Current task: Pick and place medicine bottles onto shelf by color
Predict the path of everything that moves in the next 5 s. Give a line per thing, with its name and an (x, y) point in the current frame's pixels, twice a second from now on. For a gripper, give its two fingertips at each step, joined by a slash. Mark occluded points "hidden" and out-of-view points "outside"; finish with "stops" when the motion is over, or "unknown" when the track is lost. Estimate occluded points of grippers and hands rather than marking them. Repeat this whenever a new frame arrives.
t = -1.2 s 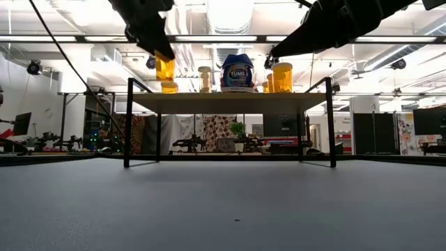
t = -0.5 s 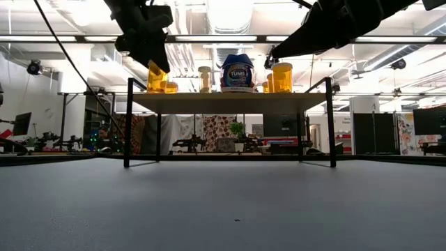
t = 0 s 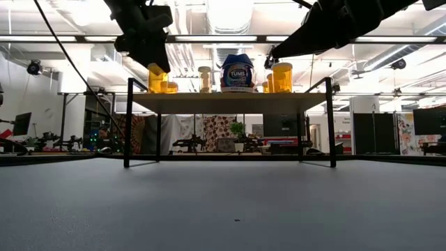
robot's left gripper: (157, 73)/(165, 71) (155, 64)/(163, 61) (155, 63)/(156, 63) (158, 60)/(158, 60) (159, 68)/(159, 68) (159, 67)/(159, 67) (156, 66)/(157, 66) (156, 64)/(157, 64) (155, 48)/(155, 48) outside (92, 17)/(91, 17)
robot's right gripper: (274, 55)/(274, 55) (274, 55)/(274, 55) (273, 55)/(273, 55) (273, 55)/(273, 55) (273, 55)/(273, 55) (273, 55)/(273, 55) (273, 55)/(273, 55) (273, 55)/(273, 55) (281, 27)/(281, 27) (297, 21)/(297, 21) (334, 11)/(334, 11)

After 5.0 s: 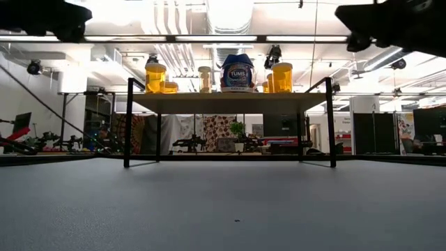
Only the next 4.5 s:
robot's left gripper: (92, 17)/(91, 17) (87, 34)/(86, 34) (87, 53)/(86, 53) (88, 56)/(86, 55) stops
robot's right gripper: (334, 11)/(334, 11) (348, 9)/(348, 9) (344, 29)/(344, 29) (333, 44)/(333, 44) stops

